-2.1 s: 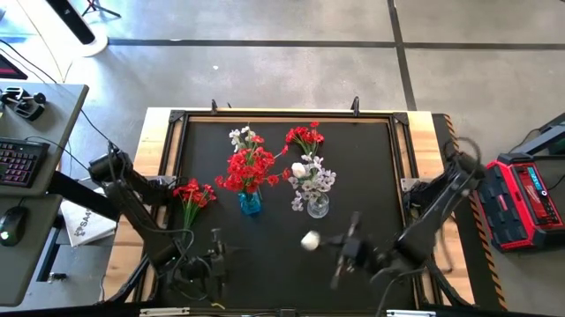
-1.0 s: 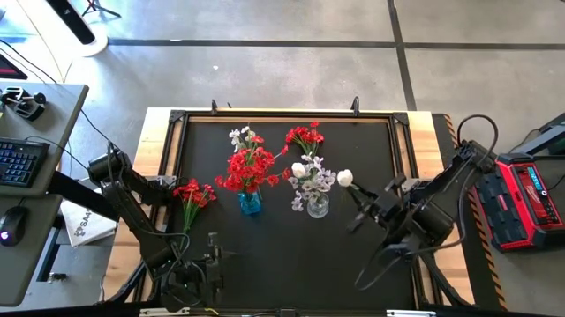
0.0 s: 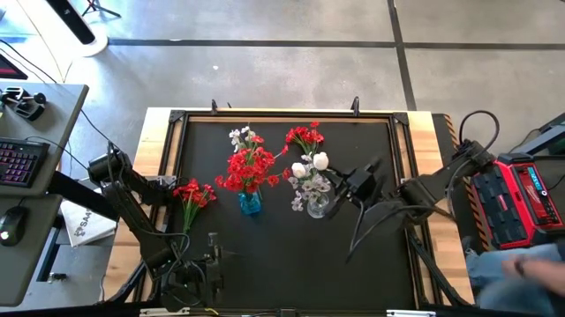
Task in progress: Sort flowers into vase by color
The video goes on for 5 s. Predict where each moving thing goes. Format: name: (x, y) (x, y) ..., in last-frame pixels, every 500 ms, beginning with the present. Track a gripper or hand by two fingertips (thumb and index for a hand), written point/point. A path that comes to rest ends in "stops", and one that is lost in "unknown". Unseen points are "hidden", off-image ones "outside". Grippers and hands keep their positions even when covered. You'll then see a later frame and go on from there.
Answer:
white tulip: (327, 171) (320, 172) (320, 171) (325, 171) (335, 192) (329, 197) (324, 200) stops
left gripper: (244, 254)/(241, 276) (246, 254)/(243, 276) (246, 254)/(243, 276) (244, 254)/(241, 276) (244, 255)/(241, 276) (241, 256)/(237, 276) (237, 257)/(232, 276) (194, 236)/(206, 245) (179, 226)/(194, 230) (182, 225)/(191, 227) (185, 223)/(190, 224)
right gripper: (326, 172)/(323, 174) (321, 172)/(319, 174) (322, 172)/(319, 175) (328, 175)/(326, 178) (335, 193)/(332, 195) (337, 201)/(332, 210) (342, 210)/(334, 225) (321, 244)/(315, 261) (310, 257)/(304, 274) (304, 255)/(298, 272) (300, 254)/(294, 271)
hand on the left: (506, 261)/(503, 269) (489, 173)/(486, 182) (451, 100)/(448, 105) (457, 64)/(452, 63) (498, 15)/(492, 12) outside outside outside outside outside outside

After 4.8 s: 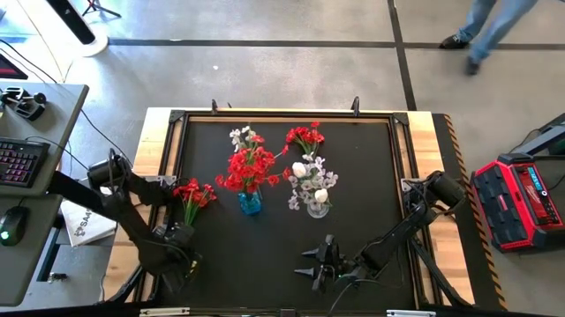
red flower bunch: (192, 203) (193, 202) (216, 215) (229, 232) (245, 269) (271, 267) (275, 268) (271, 271) (269, 272) (266, 272) (250, 260)
left gripper: (185, 224)/(190, 225) (186, 222)/(190, 223) (196, 230)/(199, 232) (203, 247)/(206, 250) (221, 269)/(221, 272) (245, 264)/(245, 267) (256, 262)/(256, 266) (262, 264)/(262, 267) (263, 266)/(263, 269) (264, 268)/(264, 271) (249, 259)/(249, 262)
right gripper: (300, 254)/(294, 271) (300, 254)/(294, 271) (299, 266)/(296, 285) (298, 276)/(297, 298) (289, 266)/(291, 287) (276, 258)/(276, 282) (270, 256)/(270, 280) (268, 257)/(268, 280) (268, 258)/(268, 281) (268, 259)/(268, 282) (276, 264)/(274, 286)
hand on the left: outside (505, 11)/(509, 15) (465, 25)/(469, 30) outside (445, 21)/(448, 28) outside outside outside outside outside outside

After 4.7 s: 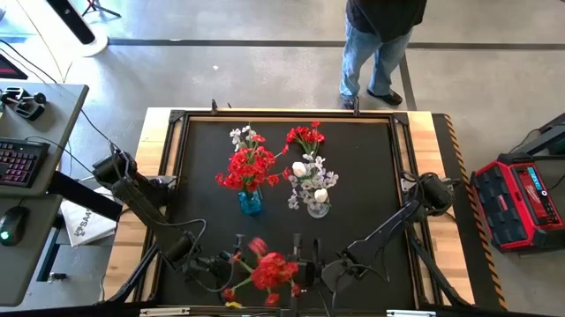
red flower bunch: (265, 272) (240, 252) (215, 232) (248, 238) (237, 185) (234, 186) (232, 187) (238, 192) (242, 199) (240, 198) (239, 195)
left gripper: (264, 269)/(264, 272) (239, 252)/(240, 256) (215, 236)/(215, 240) (242, 232)/(242, 235) (235, 195)/(234, 199) (233, 196)/(232, 200) (232, 197)/(231, 201) (234, 198)/(233, 204) (231, 198)/(228, 215) (225, 204)/(223, 221) (222, 199)/(220, 213)
right gripper: (268, 260)/(268, 283) (280, 266)/(278, 289) (292, 273)/(288, 295) (292, 272)/(288, 294) (295, 276)/(290, 297) (296, 276)/(292, 297) (297, 275)/(294, 298) (299, 275)/(296, 298) (313, 273)/(309, 296) (342, 264)/(338, 285) (345, 230)/(342, 252)

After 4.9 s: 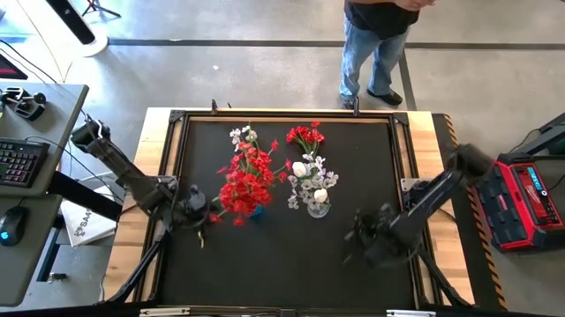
white blossom bunch: (245, 148) (245, 148) (245, 148) (245, 148) (245, 147) (243, 144) (240, 141) (238, 138) (225, 118) (206, 88) (192, 125)
left gripper: (222, 202)/(220, 216) (222, 190)/(219, 202) (222, 178)/(218, 189) (234, 156)/(231, 168) (247, 144)/(238, 157) (248, 145)/(238, 155) (245, 148)/(237, 154) (241, 150)/(237, 154) (224, 138)/(223, 139) (197, 114)/(200, 116) (192, 144)/(192, 147)
right gripper: (347, 236)/(343, 259) (339, 205)/(337, 223) (330, 174)/(330, 188) (328, 168)/(328, 182) (328, 167)/(327, 181) (328, 166)/(328, 181) (329, 165)/(329, 182) (331, 164)/(330, 184) (333, 165)/(332, 186) (336, 168)/(333, 190) (334, 178)/(331, 204)
hand on the right: outside outside outside outside (432, 3)/(427, 11) (437, 4)/(435, 11) (447, 6)/(447, 12) (456, 8)/(459, 14) (468, 8)/(472, 13) (482, 7)/(485, 12) outside

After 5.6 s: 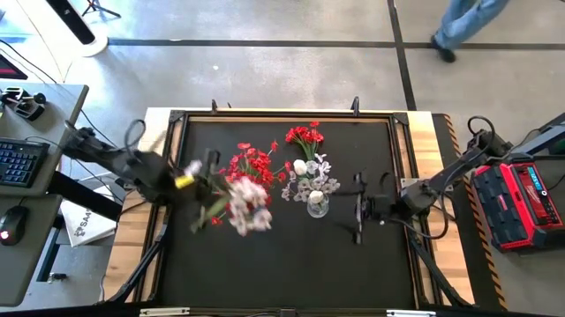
white blossom bunch: (238, 203) (262, 211) (287, 219) (320, 220) (350, 218) (358, 189) (350, 177) (338, 179) (332, 187) (328, 192) (328, 185)
left gripper: (226, 189)/(225, 193) (252, 196)/(251, 199) (277, 202)/(277, 206) (260, 192)/(264, 202) (230, 181)/(234, 198) (207, 196)/(208, 212) (205, 206)/(200, 226) (206, 211)/(198, 233) (206, 214)/(198, 234) (206, 214)/(198, 233) (207, 210)/(202, 227)
right gripper: (330, 194)/(332, 224) (313, 201)/(313, 219) (295, 207)/(295, 215) (310, 214)/(310, 219) (332, 219)/(332, 222) (342, 193)/(341, 196) (335, 183)/(333, 187) (329, 185)/(327, 189) (331, 187)/(329, 195) (335, 186)/(334, 199) (340, 173)/(341, 184)

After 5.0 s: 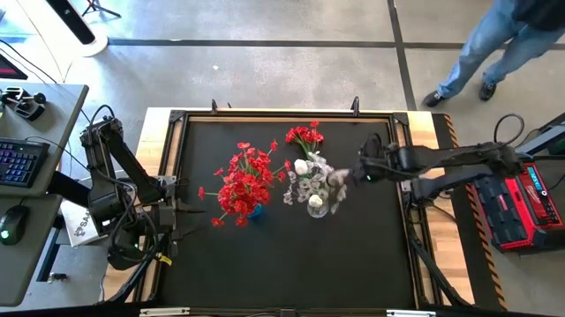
white tulip: (316, 203) (304, 181) (292, 158) (285, 145) (285, 145) (284, 147) (287, 148) (299, 146) (325, 162) (364, 172) (364, 175)
white blossom bunch: (328, 185) (312, 169) (296, 153) (286, 144) (285, 144) (283, 146) (284, 148) (297, 149) (320, 166) (356, 180) (357, 183)
clear glass vase: (318, 204) (313, 198) (308, 191) (305, 187) (305, 187) (306, 187) (314, 188) (333, 188) (342, 193) (352, 203) (353, 204)
white tulip: (305, 176) (291, 165) (277, 154) (268, 148) (268, 148) (268, 150) (272, 153) (283, 153) (306, 168) (339, 176) (334, 181)
white blossom bunch: (310, 184) (297, 169) (285, 154) (277, 144) (277, 144) (275, 146) (278, 148) (291, 149) (315, 164) (351, 172) (350, 175)
red and black portable power station: (518, 202) (518, 202) (518, 202) (518, 202) (518, 202) (514, 192) (506, 155) (501, 100) (515, 66) (538, 41) (546, 21)
right gripper: (340, 173)/(341, 184) (329, 167)/(331, 178) (317, 161)/(321, 173) (302, 160)/(306, 172) (283, 163)/(288, 176) (280, 160)/(284, 171) (290, 161)/(294, 165) (306, 160)/(310, 159) (327, 176)/(331, 174) (353, 191)/(358, 190) (354, 194)/(361, 191)
hand on the right: outside outside outside (530, 150)/(539, 159) (519, 187)/(531, 197) (523, 168)/(528, 181) (524, 126)/(527, 137) (530, 72)/(532, 82) (544, 32)/(545, 42) (559, 12)/(561, 22) outside

